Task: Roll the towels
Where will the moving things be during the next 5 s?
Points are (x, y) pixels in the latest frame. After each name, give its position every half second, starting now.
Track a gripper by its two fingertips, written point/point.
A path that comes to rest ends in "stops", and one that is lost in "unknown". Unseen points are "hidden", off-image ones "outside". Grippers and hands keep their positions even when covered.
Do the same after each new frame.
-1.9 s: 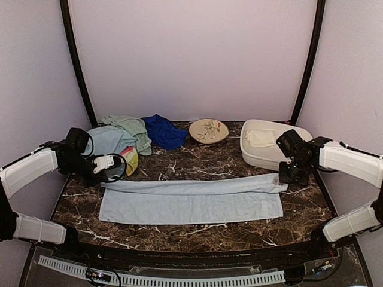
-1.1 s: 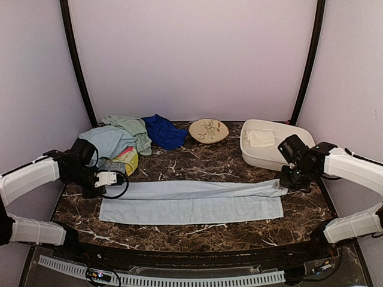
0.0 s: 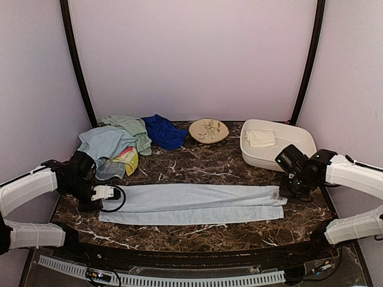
long light blue towel: (193, 204) (193, 204) (192, 206) (192, 207) (191, 207) (191, 207) (193, 206) (192, 200) (190, 199) stops
robot's left gripper: (101, 205)/(101, 206) (101, 191)/(101, 192) (101, 212)/(101, 212) (100, 208)/(100, 223) (102, 186)/(102, 202) (108, 200)/(109, 212) (109, 193)/(109, 204) (108, 188)/(109, 199) (108, 185)/(108, 196) (112, 180)/(113, 194) (116, 178)/(119, 191)
robot's right gripper: (288, 193)/(288, 193) (291, 193)/(291, 193) (291, 198)/(292, 198) (286, 199)/(295, 201) (283, 179)/(290, 181) (273, 190)/(285, 193) (278, 193)/(281, 194) (278, 182)/(279, 182) (279, 183)/(284, 184) (265, 186)/(267, 187) (264, 184)/(271, 186)

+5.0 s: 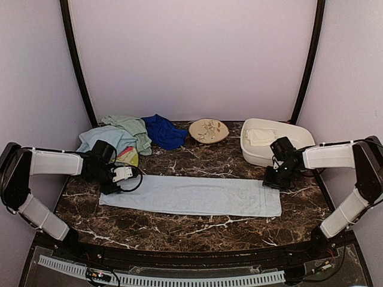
long light blue towel: (191, 196) (191, 196) (194, 196) (205, 194) (211, 192) (209, 191) (208, 192) (213, 191) (226, 189) (230, 188) (217, 189)
robot's left gripper: (116, 178)/(119, 191) (114, 180)/(117, 197) (110, 187)/(112, 204) (112, 188)/(114, 204) (127, 180)/(128, 197) (136, 170)/(138, 182) (137, 170)/(139, 178) (132, 167)/(137, 180) (131, 163)/(134, 180) (140, 186)/(141, 202) (128, 176)/(131, 192)
robot's right gripper: (264, 184)/(272, 186) (267, 185)/(285, 189) (263, 185)/(274, 187) (271, 185)/(271, 185) (294, 172)/(295, 172) (270, 165)/(271, 165) (270, 174)/(271, 175) (275, 172)/(276, 172) (296, 169)/(296, 169) (306, 163)/(307, 163) (252, 160)/(253, 160)

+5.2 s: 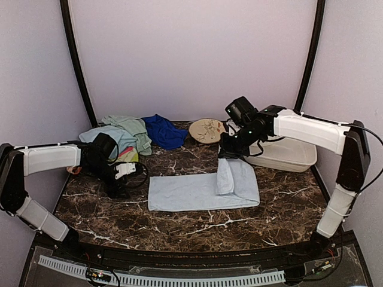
long light blue towel: (209, 189) (203, 189) (200, 188) (197, 188) (195, 190) stops
robot's left gripper: (127, 182)/(129, 197) (126, 184)/(128, 199) (126, 183)/(128, 198) (125, 182)/(128, 198) (125, 183)/(128, 199) (126, 183)/(128, 198) (155, 196)/(152, 209) (160, 203)/(158, 212) (158, 207)/(158, 207) (153, 201)/(152, 205) (160, 202)/(159, 212)
robot's right gripper: (220, 157)/(220, 157) (197, 162)/(198, 162) (197, 152)/(198, 152) (177, 166)/(178, 166) (157, 176)/(161, 177) (154, 173)/(163, 177) (216, 175)/(222, 177) (222, 183)/(227, 184) stops

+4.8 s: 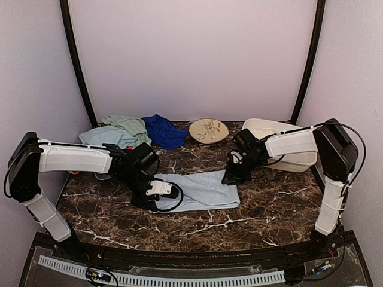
long light blue towel: (194, 191) (194, 191) (194, 191) (193, 191) (192, 192) (194, 192) (199, 192) (204, 192) (201, 191) (200, 191) (198, 188)
robot's left gripper: (158, 200)/(156, 211) (161, 203)/(160, 209) (158, 203)/(158, 204) (151, 207)/(151, 208) (149, 199)/(146, 214) (158, 206)/(157, 214) (158, 199)/(157, 208) (168, 171)/(170, 180) (155, 143)/(159, 157) (161, 168)/(161, 181) (181, 202)/(176, 217)
robot's right gripper: (223, 182)/(228, 184) (224, 183)/(228, 184) (224, 183)/(228, 184) (224, 183)/(228, 184) (224, 183)/(228, 184) (229, 180)/(233, 181) (231, 183)/(235, 184) (229, 207)/(233, 207) (198, 177)/(203, 178) (186, 178)/(189, 178) (183, 175)/(186, 175)

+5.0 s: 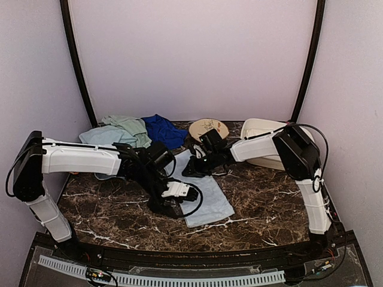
long light blue towel: (198, 188) (202, 186) (206, 186) (206, 186) (205, 186) (199, 188) (195, 189) (193, 189) (193, 188) (193, 184) (194, 184)
robot's left gripper: (181, 202)/(176, 217) (194, 225)/(188, 237) (191, 222)/(187, 233) (192, 209)/(187, 224) (189, 214)/(188, 219) (171, 213)/(170, 217) (170, 215)/(169, 218) (170, 211)/(169, 214) (167, 207)/(165, 216) (164, 196)/(161, 207) (176, 204)/(171, 217)
robot's right gripper: (183, 175)/(186, 175) (190, 169)/(193, 170) (199, 169)/(202, 170) (204, 138)/(224, 144) (229, 153)/(249, 157) (201, 227)/(219, 214) (203, 235)/(204, 219) (204, 232)/(203, 218) (197, 218)/(197, 217) (198, 208)/(199, 207) (202, 210)/(202, 210)

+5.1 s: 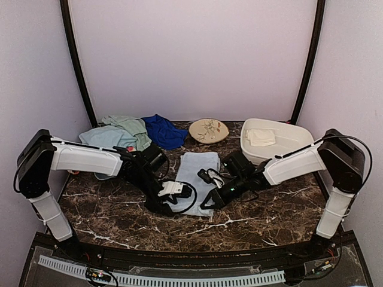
long light blue towel: (194, 184) (194, 184) (195, 183) (196, 182) (196, 181) (196, 180) (196, 179) (197, 178) (197, 177) (191, 182) (186, 189)
robot's left gripper: (176, 203)/(173, 216) (180, 203)/(179, 207) (181, 202)/(181, 204) (182, 203)/(181, 205) (180, 199)/(179, 206) (159, 184)/(158, 193) (177, 189)/(173, 204) (183, 193)/(180, 203) (183, 194)/(182, 195) (172, 203)/(171, 205) (173, 206)/(173, 207)
robot's right gripper: (202, 208)/(202, 208) (204, 209)/(205, 208) (202, 212)/(206, 201) (201, 220)/(201, 210) (196, 213)/(197, 207) (198, 204)/(198, 203) (197, 201)/(197, 201) (197, 198)/(197, 198) (199, 194)/(202, 194) (219, 155)/(238, 149) (208, 197)/(220, 173)

